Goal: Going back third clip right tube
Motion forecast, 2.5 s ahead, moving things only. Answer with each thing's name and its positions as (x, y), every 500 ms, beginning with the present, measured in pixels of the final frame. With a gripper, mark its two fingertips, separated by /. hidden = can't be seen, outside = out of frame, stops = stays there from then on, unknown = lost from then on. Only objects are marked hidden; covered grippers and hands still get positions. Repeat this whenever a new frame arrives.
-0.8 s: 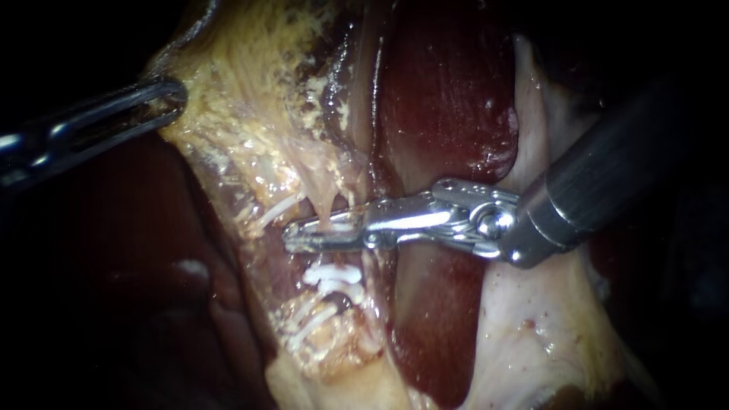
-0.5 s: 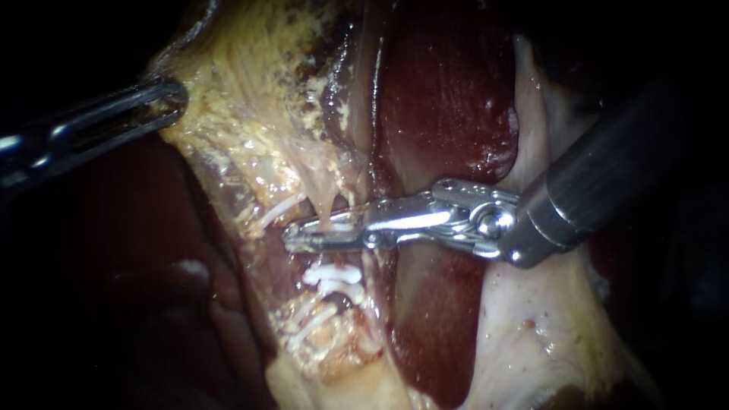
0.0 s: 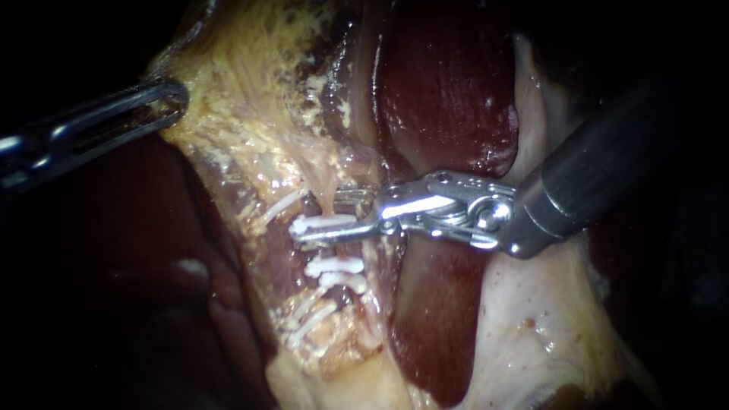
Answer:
white surgical clip: (322, 223) (322, 226) (325, 228) (336, 228) (348, 229) (358, 229)
yellowish gallbladder tissue: (282, 131) (282, 132) (285, 134) (300, 138) (314, 142) (326, 146)
left gripper: (186, 91)/(182, 108) (184, 92)/(182, 109) (190, 94)/(188, 111) (223, 99)/(221, 115) (256, 104)/(254, 120) (282, 108)/(280, 123)
right gripper: (323, 196)/(295, 241) (331, 197)/(320, 251) (343, 196)/(347, 259) (375, 190)/(379, 259) (406, 185)/(412, 259) (431, 180)/(437, 259)

